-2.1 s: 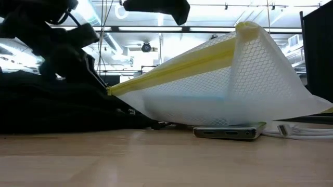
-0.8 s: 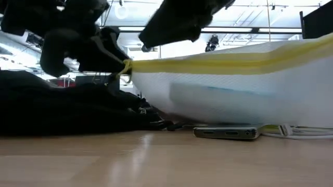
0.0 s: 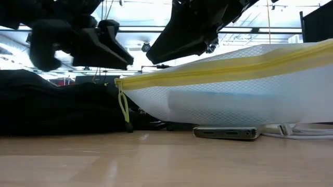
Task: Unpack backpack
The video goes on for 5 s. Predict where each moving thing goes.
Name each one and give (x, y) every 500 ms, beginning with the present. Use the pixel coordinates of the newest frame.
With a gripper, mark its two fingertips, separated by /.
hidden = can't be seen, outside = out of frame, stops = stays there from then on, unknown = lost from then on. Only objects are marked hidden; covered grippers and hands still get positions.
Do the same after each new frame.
white mesh pouch with yellow zipper: (235, 87) (235, 87) (238, 94) (241, 101) (243, 108) (243, 108) (243, 108) (244, 108) (244, 108) (242, 109) (240, 109)
silver smartphone: (229, 130) (229, 130) (240, 130) (252, 130) (263, 130) (268, 130) stops
left gripper: (127, 68)/(133, 62) (108, 71)/(111, 66) (111, 78)/(114, 73) (114, 85)/(117, 80) (117, 92)/(120, 87) (122, 86)/(125, 81) (124, 79)/(128, 74) (124, 79)/(128, 74) (124, 79)/(128, 75) (124, 79)/(128, 74) (125, 83)/(128, 78)
right gripper: (153, 63)/(147, 55) (148, 57)/(141, 40) (168, 85)/(162, 72) (189, 113)/(182, 104) (209, 141)/(203, 136) (199, 34)/(196, 31) (128, 108)/(125, 102) (150, 117)/(146, 112) (172, 127)/(168, 123) (169, 124)/(166, 121) (160, 120)/(157, 117)

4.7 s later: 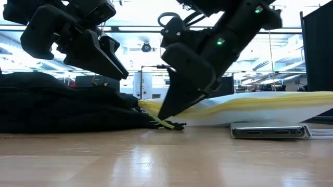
white mesh pouch with yellow zipper: (240, 109) (240, 109) (240, 109) (240, 109) (241, 109) (240, 109) (240, 109) (242, 110) (243, 110) (245, 109) (247, 109)
black backpack: (65, 105) (65, 105) (65, 105) (68, 106) (72, 107) (71, 107) (74, 107) (76, 107) (79, 107) (82, 106) (82, 106)
left gripper: (124, 79)/(128, 74) (125, 85)/(128, 81) (138, 97)/(141, 94) (139, 100)/(143, 93) (141, 103)/(145, 92) (141, 103)/(142, 90) (140, 107)/(144, 94) (141, 109)/(146, 96) (147, 110)/(152, 98) (153, 111)/(158, 99) (155, 109)/(157, 103)
right gripper: (161, 119)/(159, 116) (159, 121)/(157, 117) (160, 121)/(158, 117) (160, 121)/(158, 117) (160, 121)/(158, 117) (161, 121)/(159, 117) (161, 120)/(159, 117) (161, 121)/(159, 117) (161, 121)/(159, 117) (161, 121)/(159, 117) (165, 125)/(163, 121)

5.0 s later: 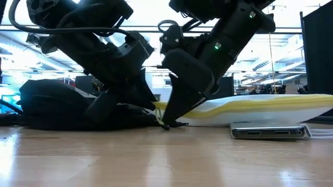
white mesh pouch with yellow zipper: (247, 109) (226, 108) (208, 106) (207, 105) (206, 105) (206, 105) (206, 105) (207, 106) (209, 106) stops
black backpack: (82, 106) (65, 107) (58, 108) (57, 107) stops
left gripper: (155, 109)/(157, 103) (143, 105)/(148, 98) (138, 99)/(145, 90) (143, 88)/(150, 77) (122, 98)/(134, 78) (107, 87)/(119, 71) (100, 83)/(112, 70) (109, 104)/(123, 87) (134, 111)/(141, 95) (130, 106)/(136, 97) (122, 104)/(129, 95)
right gripper: (165, 125)/(163, 121) (183, 132)/(179, 129) (199, 132)/(191, 131) (194, 132)/(187, 131) (194, 132)/(185, 131) (194, 132)/(185, 131) (193, 132)/(184, 131) (192, 132)/(184, 131) (192, 132)/(184, 131) (191, 132)/(183, 131) (181, 129)/(174, 127)

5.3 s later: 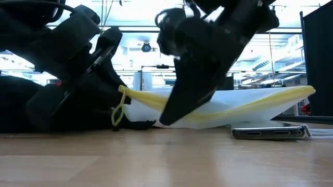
white mesh pouch with yellow zipper: (213, 108) (215, 104) (216, 103) (216, 105) (216, 106) (217, 106) (217, 102) (218, 101) (219, 102) (221, 103) (216, 105)
left gripper: (125, 101)/(129, 92) (132, 90)/(135, 79) (134, 86)/(136, 76) (136, 92)/(135, 82) (134, 96)/(132, 85) (134, 96)/(131, 85) (143, 85)/(137, 72) (149, 77)/(142, 63) (149, 77)/(143, 63) (145, 84)/(139, 71) (135, 93)/(131, 82)
right gripper: (166, 125)/(160, 121) (147, 103)/(136, 98) (143, 99)/(132, 94) (144, 103)/(139, 99) (192, 107)/(187, 104) (226, 107)/(222, 104) (207, 89)/(204, 86) (195, 96)/(184, 92) (191, 112)/(176, 109) (192, 119)/(188, 115) (267, 114)/(262, 112)

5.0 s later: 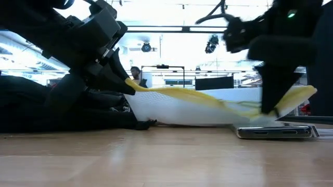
white mesh pouch with yellow zipper: (216, 105) (208, 101) (206, 101) stops
left gripper: (135, 93)/(131, 82) (125, 98)/(123, 89) (126, 103)/(127, 91) (134, 64)/(139, 54) (107, 24)/(110, 20) (112, 30)/(112, 22) (124, 47)/(124, 39) (125, 51)/(125, 44) (123, 45)/(122, 38) stops
right gripper: (267, 114)/(262, 112) outside outside (273, 50)/(271, 47) (207, 26)/(204, 20) (216, 20)/(213, 15) (223, 14)/(221, 9) (225, 13)/(224, 7) (218, 20)/(218, 15) (209, 29)/(208, 24) (203, 44)/(201, 40)

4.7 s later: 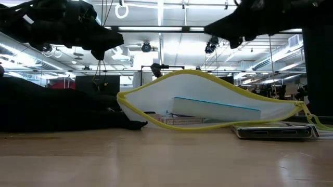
white mesh pouch with yellow zipper: (205, 101) (206, 100) (206, 100) (207, 100) (208, 101) (210, 102) (213, 99) (212, 99) (209, 102) (205, 103) (206, 102)
silver smartphone: (272, 130) (272, 130) (272, 130) (272, 130) (272, 130) (272, 130) (266, 130) (243, 129) (238, 128) (228, 127) (228, 127)
small pink printed box: (181, 121) (181, 121) (181, 121) (182, 122) (182, 122) (182, 122) (188, 121) (187, 121) (188, 121) (187, 120) (184, 119)
right gripper: (206, 32)/(204, 28) (201, 52)/(199, 48) (197, 72)/(194, 68) (194, 90)/(191, 86) (197, 101)/(195, 90) (209, 109)/(205, 94) (197, 104)/(197, 87) (191, 110)/(194, 89) (191, 116)/(193, 98) (190, 114)/(194, 96) (189, 105)/(193, 88)

